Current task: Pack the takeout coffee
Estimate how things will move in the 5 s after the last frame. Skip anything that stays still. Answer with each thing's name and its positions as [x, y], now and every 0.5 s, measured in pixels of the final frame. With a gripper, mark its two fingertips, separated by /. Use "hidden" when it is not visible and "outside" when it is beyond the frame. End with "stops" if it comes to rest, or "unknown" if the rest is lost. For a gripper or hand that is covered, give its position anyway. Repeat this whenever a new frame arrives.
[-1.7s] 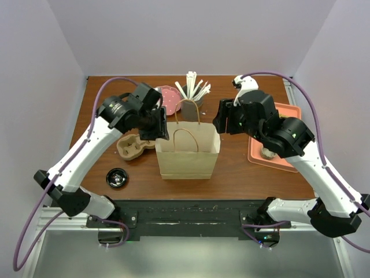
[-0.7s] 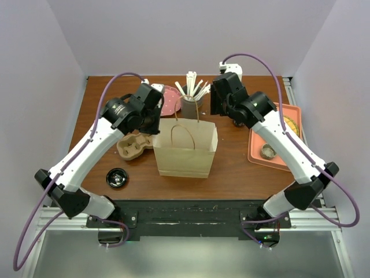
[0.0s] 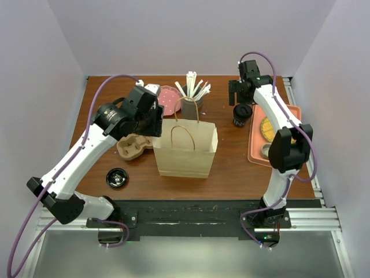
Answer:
black lidded coffee cup: [242, 115] [242, 115] [242, 115] [242, 115] [242, 110] [240, 101] [231, 107] [215, 122] [201, 138] [199, 151] hidden
robot's left gripper: [147, 129]/[160, 131] [143, 128]/[157, 130] [141, 128]/[155, 130] [140, 128]/[155, 130] [144, 122]/[156, 123] [157, 127]/[157, 127] [160, 129]/[160, 129] [163, 127]/[163, 127] [165, 132]/[165, 132] [164, 133]/[164, 133] [163, 138]/[163, 138]
robot's right gripper: [234, 105]/[252, 103] [238, 106]/[255, 103] [236, 110]/[252, 107] [237, 111]/[251, 108] [238, 111]/[252, 109] [229, 91]/[247, 87] [232, 105]/[250, 95] [218, 122]/[231, 110] [204, 143]/[216, 128] [197, 153]/[207, 135] [197, 159]/[203, 140]

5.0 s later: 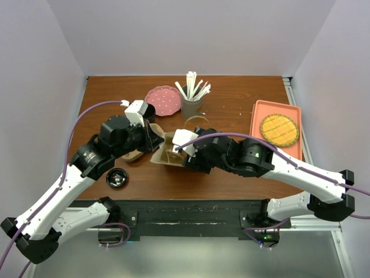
brown paper bag: [186, 150] [190, 147] [191, 147] [193, 147] [193, 149] [193, 155] [193, 158] stops
robot's left gripper: [163, 139]/[163, 139] [157, 143]/[165, 144] [154, 140]/[164, 141] [165, 136]/[165, 136] [169, 134]/[169, 134] [168, 146]/[168, 146] stops
robot's right gripper: [197, 159]/[203, 141] [199, 163]/[204, 144] [204, 168]/[207, 149] [207, 164]/[212, 145] [201, 156]/[207, 137] [202, 164]/[206, 145] [201, 165]/[202, 147] [203, 166]/[204, 149] [207, 163]/[209, 147] [207, 161]/[211, 145] [202, 163]/[204, 147]

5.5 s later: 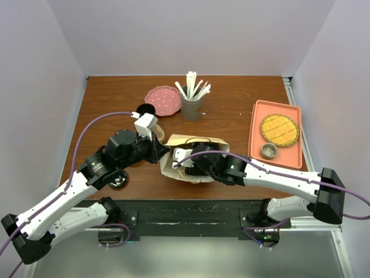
robot's right gripper: [201, 162]/[204, 146] [205, 159]/[209, 143] [207, 161]/[210, 145] [207, 162]/[211, 146] [206, 161]/[210, 146] [205, 160]/[210, 145] [205, 159]/[210, 145] [205, 158]/[210, 144] [204, 157]/[211, 143] [205, 158]/[213, 142] [207, 160]/[215, 141]

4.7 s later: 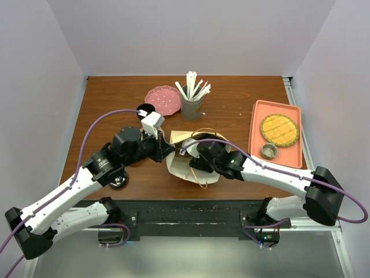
brown paper bag: [198, 156] [200, 156] [200, 155] [201, 154] [201, 153] [202, 151] [203, 151] [204, 154] [204, 155] [206, 153] [206, 151]
robot's left gripper: [175, 148]/[175, 148] [176, 148]/[176, 148] [179, 148]/[179, 148] [178, 149]/[178, 149] [179, 149]/[179, 149] [180, 147]/[180, 147] [179, 147]/[179, 147] [180, 147]/[180, 147] [179, 142]/[183, 143] [179, 132]/[185, 132] [179, 117]/[186, 118]
robot's right gripper: [206, 160]/[214, 141] [209, 161]/[217, 142] [211, 161]/[220, 141] [209, 162]/[218, 143] [209, 161]/[218, 142] [209, 161]/[217, 141] [207, 160]/[215, 140] [204, 156]/[212, 137] [202, 149]/[213, 131] [201, 139]/[214, 122] [201, 138]/[212, 125]

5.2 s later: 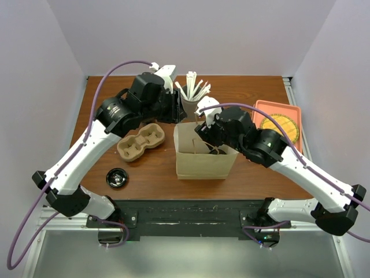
white wrapped straw: [184, 94] [184, 94] [184, 94] [184, 94] [184, 94] [184, 95] [184, 96] [184, 92] [176, 76] [163, 72] [164, 101]
robot's left gripper: [178, 114]/[186, 115] [173, 110]/[182, 111] [151, 77]/[162, 75] [146, 67]/[158, 65] [161, 71]/[169, 70] [175, 80]/[181, 79] [179, 85]/[182, 85] [179, 80]/[179, 80] [171, 62]/[171, 62] [146, 48]/[146, 48] [150, 92]/[150, 92]
robot's right gripper: [202, 135]/[213, 123] [206, 126]/[217, 117] [205, 104]/[227, 92] [216, 103]/[239, 92] [223, 101]/[248, 90] [218, 100]/[243, 90] [222, 100]/[247, 90] [225, 102]/[251, 92] [234, 102]/[260, 94] [246, 105]/[273, 98] [255, 110]/[282, 100]

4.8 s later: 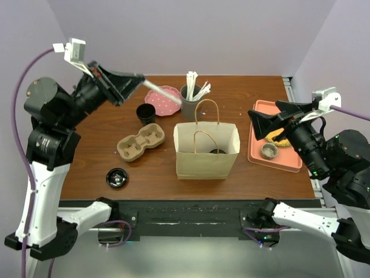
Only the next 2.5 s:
white wrapped straw: [161, 91] [169, 121] hidden hidden hidden hidden
robot's left gripper: [144, 75]/[144, 75] [159, 104]/[159, 104] [163, 109]/[167, 109] [153, 102]/[167, 104] [140, 111]/[154, 116] [141, 112]/[154, 117]
robot's right gripper: [248, 109]/[275, 100] [261, 113]/[287, 103] [253, 118]/[278, 109] [249, 115]/[272, 110] [243, 113]/[264, 114] [243, 116]/[263, 118]

